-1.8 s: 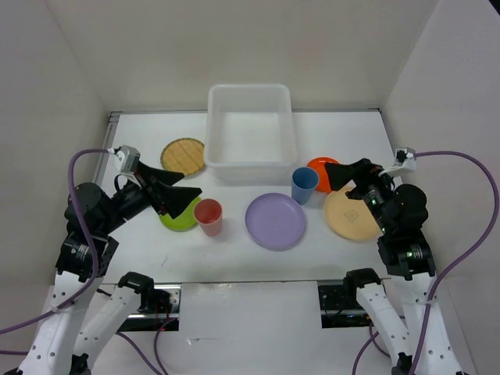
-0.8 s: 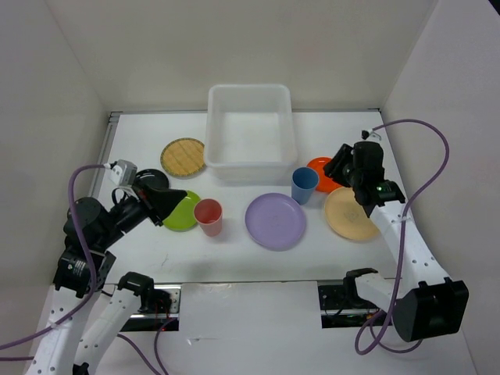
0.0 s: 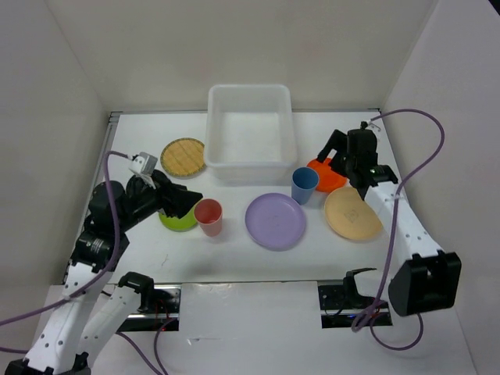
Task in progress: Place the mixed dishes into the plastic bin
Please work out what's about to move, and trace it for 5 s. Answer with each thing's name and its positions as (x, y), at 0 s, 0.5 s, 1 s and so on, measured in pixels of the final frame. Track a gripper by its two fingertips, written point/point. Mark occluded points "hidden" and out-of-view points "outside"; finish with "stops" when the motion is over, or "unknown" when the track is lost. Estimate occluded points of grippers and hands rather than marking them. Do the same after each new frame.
purple plate: (275, 221) (275, 221) (275, 221) (275, 221) (275, 217) (275, 212) (264, 192) (248, 147) (246, 119) (247, 116) (246, 121)
robot's left gripper: (187, 186)/(202, 193) (189, 190)/(204, 195) (189, 190)/(204, 195) (191, 190)/(206, 195) (191, 190)/(205, 195) (190, 191)/(206, 195) (192, 191)/(207, 196) (175, 167)/(193, 174) (179, 175)/(197, 181) stops
robot's right gripper: (320, 154)/(343, 167) (315, 174)/(332, 186) (299, 211)/(314, 224) (292, 220)/(308, 234) (289, 225)/(294, 229) (297, 229)/(298, 229) (291, 217)/(292, 218) (260, 142)/(260, 142) (274, 124)/(274, 124) (265, 128)/(266, 129) (254, 118)/(264, 125)

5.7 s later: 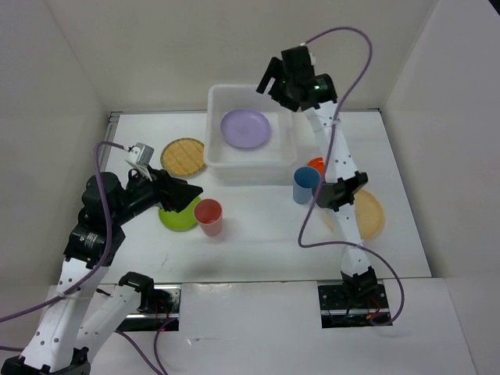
pink cup: (209, 216) (209, 216) (209, 216) (209, 216) (208, 216) (219, 180) (234, 139) (240, 145) (237, 151) stops
robot's left gripper: (188, 181)/(203, 187) (258, 206)/(260, 207) (213, 191)/(226, 193) (182, 204)/(203, 204) (187, 206)/(197, 206) (203, 206)/(203, 206) (227, 111)/(227, 111) (227, 142)/(227, 142) (223, 151)/(228, 151) (219, 142)/(232, 144) (189, 111)/(203, 114)
robot's right gripper: (257, 89)/(280, 101) (332, 106)/(332, 106) (301, 180)/(319, 185) (299, 183)/(317, 188) (297, 182)/(315, 188) (298, 182)/(316, 188) (301, 179)/(319, 186) (301, 180)/(318, 187) (301, 181)/(317, 187) (300, 181)/(317, 188) (297, 182)/(306, 186)

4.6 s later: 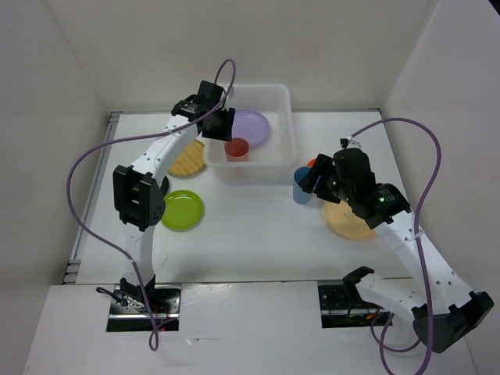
green plate: (181, 210) (181, 210) (181, 210) (181, 210) (181, 210) (182, 204) (185, 187) (195, 134) (239, 96) (251, 105) (249, 118)
robot's left gripper: (218, 137)/(232, 139) (171, 109)/(186, 111) (164, 135)/(176, 138) (163, 141)/(175, 145) (167, 141)/(180, 144) (167, 141)/(180, 144) (167, 141)/(180, 145) (160, 141)/(172, 146) (162, 140)/(174, 145) (168, 141)/(181, 146) (169, 142)/(183, 148)
robot's right gripper: (300, 181)/(317, 188) (293, 185)/(293, 185) (207, 220)/(214, 224) (190, 219)/(202, 231) (189, 212)/(195, 222) (191, 209)/(194, 215) (195, 216)/(195, 216) (198, 181)/(198, 181) (268, 84)/(268, 84) (265, 121)/(265, 121) (263, 129)/(264, 129)

